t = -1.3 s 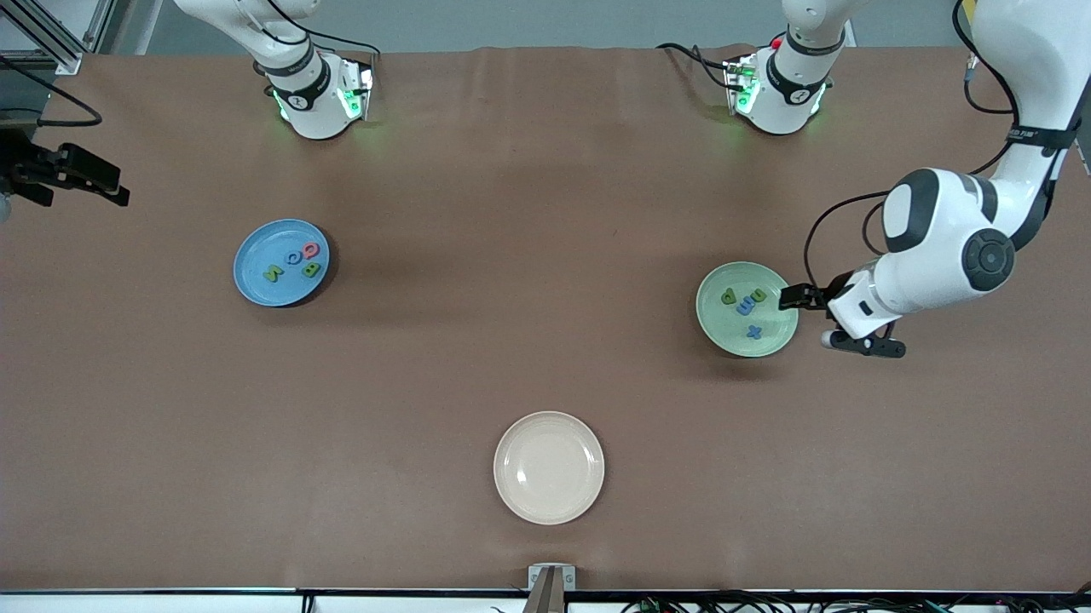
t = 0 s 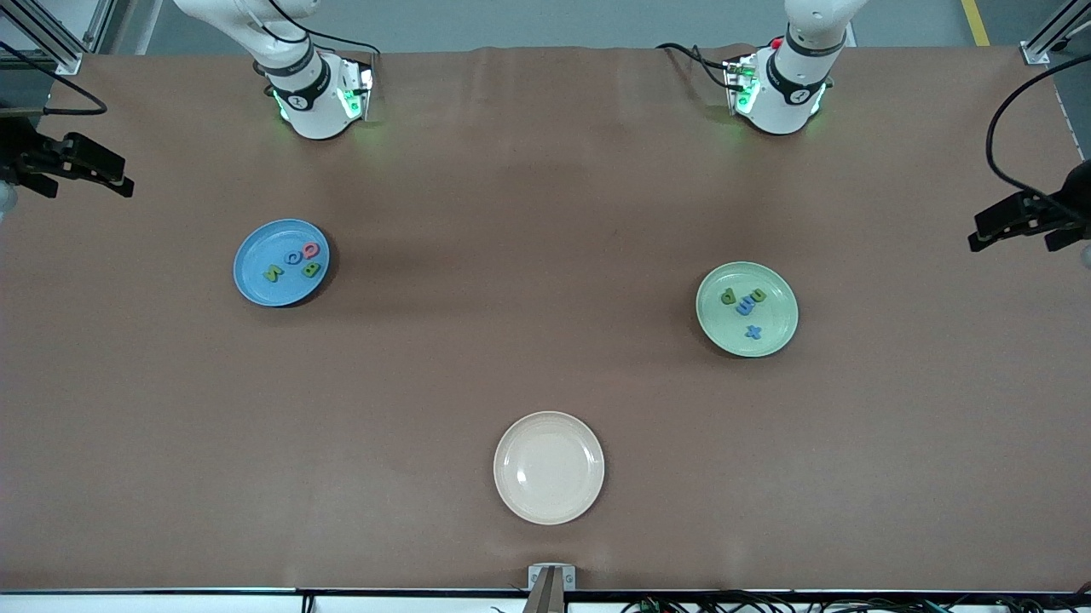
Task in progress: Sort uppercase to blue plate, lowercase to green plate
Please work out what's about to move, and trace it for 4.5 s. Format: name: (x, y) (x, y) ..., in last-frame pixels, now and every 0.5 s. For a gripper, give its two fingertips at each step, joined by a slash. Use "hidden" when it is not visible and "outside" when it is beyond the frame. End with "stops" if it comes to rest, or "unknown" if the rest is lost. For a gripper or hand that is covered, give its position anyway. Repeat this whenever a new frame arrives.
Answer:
robot's left gripper: (975, 245)/(1045, 243) (982, 235)/(1054, 234) (975, 236)/(1048, 235) (967, 230)/(1041, 230) (962, 229)/(1036, 229) (948, 212)/(1020, 213) (962, 219)/(1036, 220) stops

